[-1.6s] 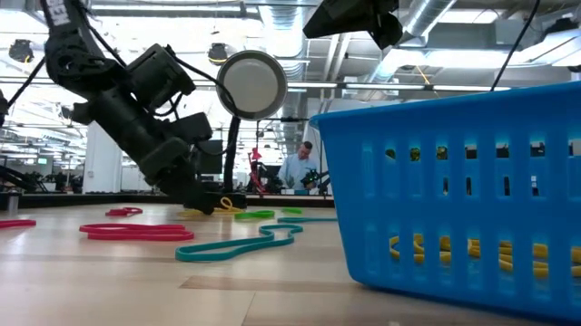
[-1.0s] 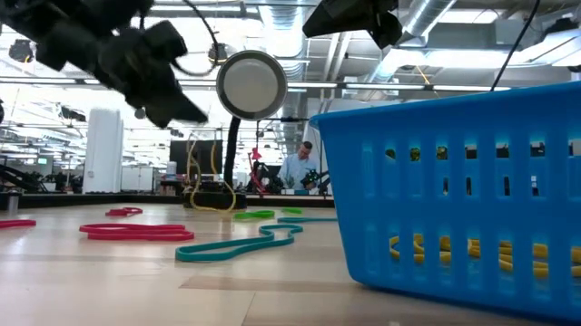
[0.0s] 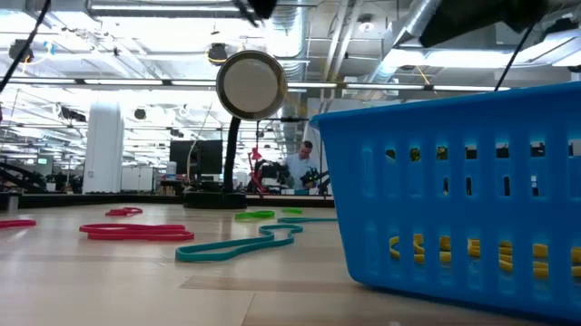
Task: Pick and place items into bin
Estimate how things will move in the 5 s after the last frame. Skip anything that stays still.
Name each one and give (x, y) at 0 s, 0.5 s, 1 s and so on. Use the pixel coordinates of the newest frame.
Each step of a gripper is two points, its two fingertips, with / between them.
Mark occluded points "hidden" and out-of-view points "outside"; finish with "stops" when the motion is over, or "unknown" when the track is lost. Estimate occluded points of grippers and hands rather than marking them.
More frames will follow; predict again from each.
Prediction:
yellow rubber band: hidden hidden hidden (325, 245) (325, 245) (325, 245) (325, 245) (339, 246) (324, 233) (187, 48) (325, 38)
robot's left gripper: outside (357, 0)/(357, 0) (218, 2)/(218, 2) (230, 113)/(207, 110) (290, 165)/(241, 162) (313, 256)/(272, 268) (326, 255)/(297, 268) (311, 294)/(310, 295) (309, 251)/(309, 251) outside outside
robot's right gripper: (425, 40)/(425, 40) (443, 16)/(443, 16) (391, 58)/(392, 60) (372, 61)/(375, 64) (377, 58)/(380, 61) (373, 54)/(376, 57) (376, 42)/(379, 47) (378, 40)/(380, 45) (378, 41)/(380, 45) (378, 41)/(380, 45) (428, 92)/(431, 94)

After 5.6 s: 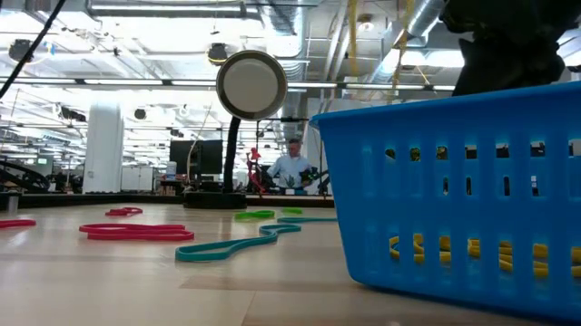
yellow rubber band: (376, 47) (404, 120) (432, 193) (454, 251) stops
robot's left gripper: outside outside (457, 8)/(458, 5) outside (257, 52)/(250, 45) (210, 111)/(207, 110) (153, 57)/(151, 56) (135, 10)/(132, 8) (130, 3)/outside (127, 6)/(124, 4) (127, 6)/(124, 4)
robot's right gripper: (448, 119)/(452, 120) (447, 117)/(450, 119) (446, 117)/(450, 119) (446, 116)/(450, 119) (441, 113)/(444, 115) (433, 110)/(437, 113) (552, 158)/(555, 157) outside outside outside outside

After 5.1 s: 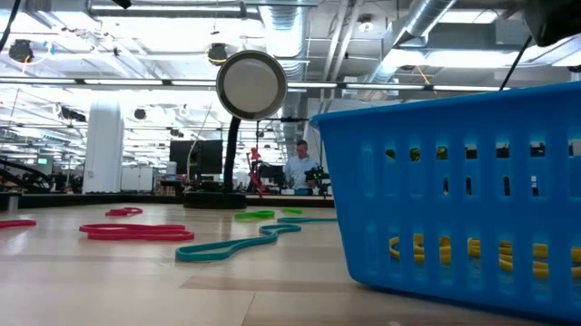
teal rubber band: hidden hidden hidden hidden hidden hidden (481, 45) (452, 68) (465, 117) (473, 183) (480, 249)
robot's right gripper: outside outside outside outside outside outside outside outside (477, 19)/(477, 19) (492, 46)/(481, 67) (573, 102)/(559, 100)

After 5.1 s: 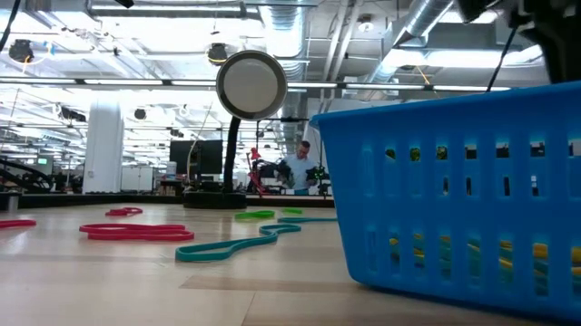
teal rubber band: hidden hidden hidden hidden hidden hidden hidden hidden (519, 27) (501, 68) (487, 197)
robot's left gripper: (129, 6)/(127, 3) (129, 6)/(126, 3) (129, 6)/(126, 3) (129, 6)/(126, 3) (129, 6)/(126, 3) (124, 35)/(121, 34) (129, 30)/(126, 28) stops
robot's right gripper: outside/(571, 99) outside outside outside outside outside (494, 94)/(494, 94) outside outside (465, 10)/(464, 10) (480, 24)/(472, 48)

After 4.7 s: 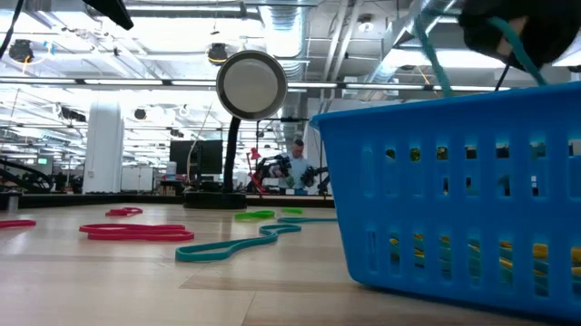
teal rubber band: (488, 95) (487, 265) stops
teal rubber band: hidden hidden hidden hidden hidden hidden hidden (518, 43) (502, 51) (479, 218) (474, 259)
robot's left gripper: (130, 28)/(127, 26) (130, 28)/(127, 26) (130, 28)/(127, 26) (131, 27)/(128, 25) (131, 27)/(128, 25) (131, 27)/(128, 25) (131, 27)/(128, 25) (131, 27)/(128, 25) (131, 27)/(128, 25) (131, 27)/(128, 25) (154, 11)/(152, 9)
robot's right gripper: (469, 20)/(468, 22) (483, 72)/(476, 93) outside/(567, 152) outside outside outside outside outside outside (446, 132)/(439, 139) (419, 121)/(412, 128)

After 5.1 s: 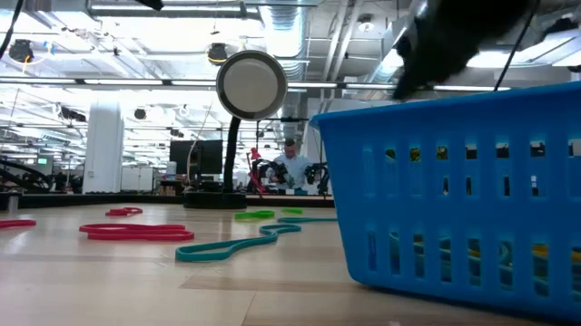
teal rubber band: (320, 220) (320, 220) (320, 220) (320, 220) (320, 220) (323, 220) (324, 220) (315, 145) (310, 54) (434, 25) (463, 83)
robot's left gripper: (162, 9)/(160, 6) (223, 84)/(220, 84) (301, 188)/(298, 196) (292, 210)/(291, 217) (295, 215)/(294, 219) (299, 244)/(299, 245) (310, 226)/(310, 226) (293, 64)/(293, 64) outside outside (419, 26)/(419, 26)
robot's right gripper: (404, 89)/(399, 95) outside outside outside outside outside outside/(382, 1) (383, 2)/(384, 5) (394, 13)/(395, 15) (438, 54)/(439, 55) (457, 49)/(457, 50)

